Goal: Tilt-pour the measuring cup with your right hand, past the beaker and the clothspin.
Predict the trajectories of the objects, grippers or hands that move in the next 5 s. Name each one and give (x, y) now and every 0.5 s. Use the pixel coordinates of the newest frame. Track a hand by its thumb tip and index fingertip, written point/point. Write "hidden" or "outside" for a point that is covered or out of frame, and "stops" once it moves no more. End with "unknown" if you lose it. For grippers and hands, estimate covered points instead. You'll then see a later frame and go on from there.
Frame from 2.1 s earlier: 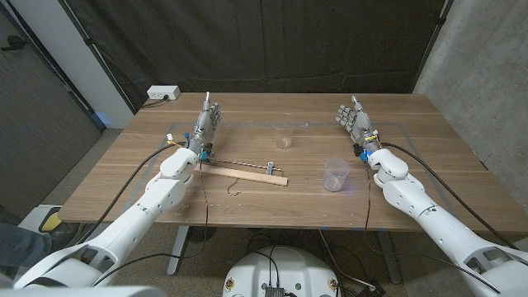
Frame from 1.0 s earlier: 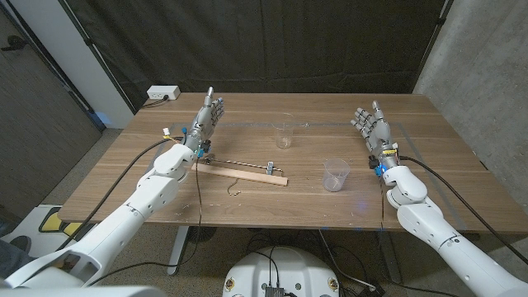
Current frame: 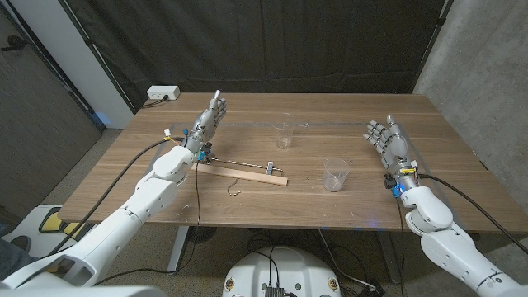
left hand: (218, 91)/(224, 99) (221, 92)/(226, 100) (224, 92)/(228, 101) (225, 92)/(229, 100) (227, 91)/(231, 99) (229, 90)/(232, 97) (230, 89)/(234, 95) (232, 87)/(235, 94) stops
right hand: (389, 116)/(371, 121) (394, 124)/(375, 129) (396, 130)/(378, 135) (394, 136)/(377, 140) (393, 143)/(377, 145) (388, 149)/(375, 150) (379, 155)/(374, 153) (368, 164)/(376, 154) (358, 172)/(375, 156) (351, 178)/(371, 158) (343, 182)/(364, 160)

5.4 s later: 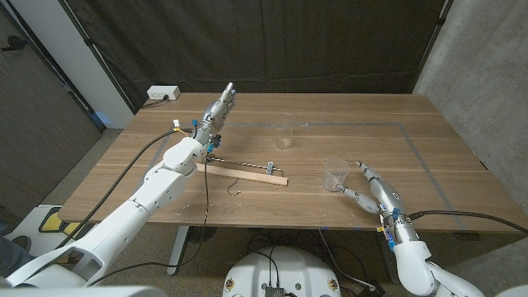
clear plastic measuring cup: (335, 175) (335, 175) (335, 175) (335, 175) (334, 175) (334, 174) (335, 171) (334, 160) (333, 147) (331, 135) (327, 127)
left hand: (231, 83)/(234, 91) (228, 83)/(232, 92) (226, 85)/(230, 93) (226, 86)/(229, 94) (225, 87)/(229, 95) (224, 87)/(227, 96) (222, 87)/(226, 96) (221, 89)/(225, 97) (220, 90)/(224, 98) (219, 93)/(223, 100) (223, 99)/(227, 105)
right hand: (337, 186)/(358, 162) (332, 184)/(350, 160) (328, 182)/(344, 157) (326, 181)/(341, 157) (325, 180)/(338, 160) (325, 178)/(335, 162) (326, 175)/(337, 160) (326, 164)/(337, 150) (325, 152)/(337, 138) (324, 140)/(336, 127) (320, 131)/(332, 118)

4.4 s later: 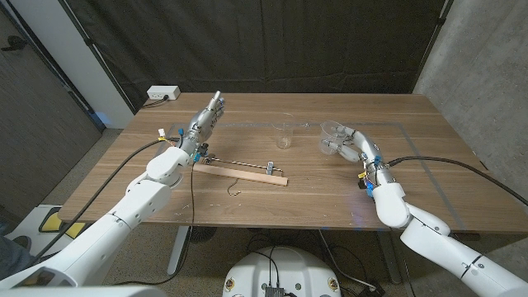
clear plastic measuring cup: (332, 137) (328, 129) (322, 121) (317, 116) (315, 113) (312, 110) (309, 107) (307, 105) (305, 104) stops
left hand: (219, 92)/(223, 99) (222, 98)/(226, 104) (223, 101)/(228, 107) (224, 104)/(229, 109) (223, 102)/(228, 107) stops
right hand: (324, 142)/(337, 129) (321, 133)/(332, 120) (316, 127)/(327, 112) (312, 123)/(321, 106) (311, 119)/(319, 102) (310, 116)/(317, 98) (309, 114)/(314, 97) (306, 113)/(309, 95) (304, 112)/(306, 93) (303, 112)/(303, 93) (301, 112)/(300, 94)

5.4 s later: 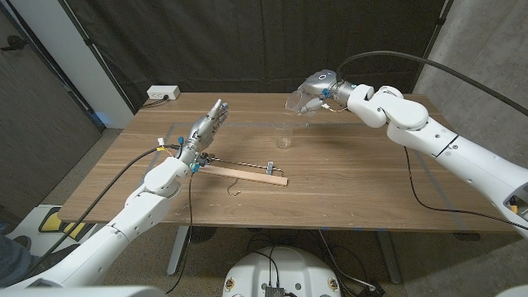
clear plastic measuring cup: (299, 103) (295, 103) (293, 104) (292, 105) (290, 107) (290, 109) (300, 104) (309, 99) (318, 98) (327, 112) (337, 125)
left hand: (220, 100)/(227, 104) (221, 99)/(227, 104) (222, 99)/(228, 103) (222, 99)/(229, 104) (223, 100)/(229, 104) (224, 100)/(230, 104) (227, 99)/(233, 104) (229, 99)/(235, 103) (232, 98)/(237, 103) (234, 98)/(239, 102) (237, 97)/(241, 101)
right hand: (299, 112)/(297, 94) (297, 113)/(293, 94) (296, 113)/(290, 96) (296, 114)/(290, 97) (295, 116)/(287, 99) (295, 118)/(286, 101) (301, 113)/(298, 96) (306, 108)/(309, 90) (312, 106)/(321, 88) (322, 117)/(332, 102) (332, 129)/(343, 116)

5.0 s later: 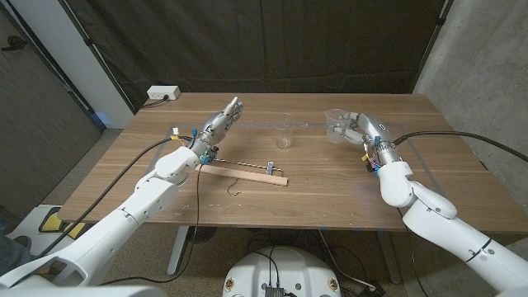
clear plastic measuring cup: (337, 125) (336, 136) (334, 146) (331, 156) (328, 165) (326, 167) stops
right hand: (332, 129)/(343, 116) (331, 139)/(342, 128) (328, 151)/(340, 139) (324, 162)/(338, 149) (321, 171)/(336, 157) (319, 173)/(334, 159) (317, 174)/(332, 161) (314, 172)/(332, 162) (314, 174)/(332, 160) (315, 176)/(335, 159) (316, 174)/(339, 153)

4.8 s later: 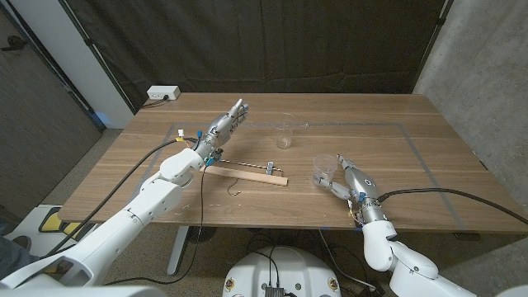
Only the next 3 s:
left hand: (242, 99)/(247, 105) (242, 100)/(248, 106) (239, 101)/(245, 107) (237, 102)/(242, 108) (233, 102)/(238, 108) (228, 100)/(233, 106) (224, 98)/(229, 105)
right hand: (315, 177)/(338, 155) (318, 168)/(341, 149) (324, 151)/(340, 139) (331, 134)/(340, 130) (336, 120)/(339, 121) (339, 111)/(337, 116) (343, 102)/(335, 110)

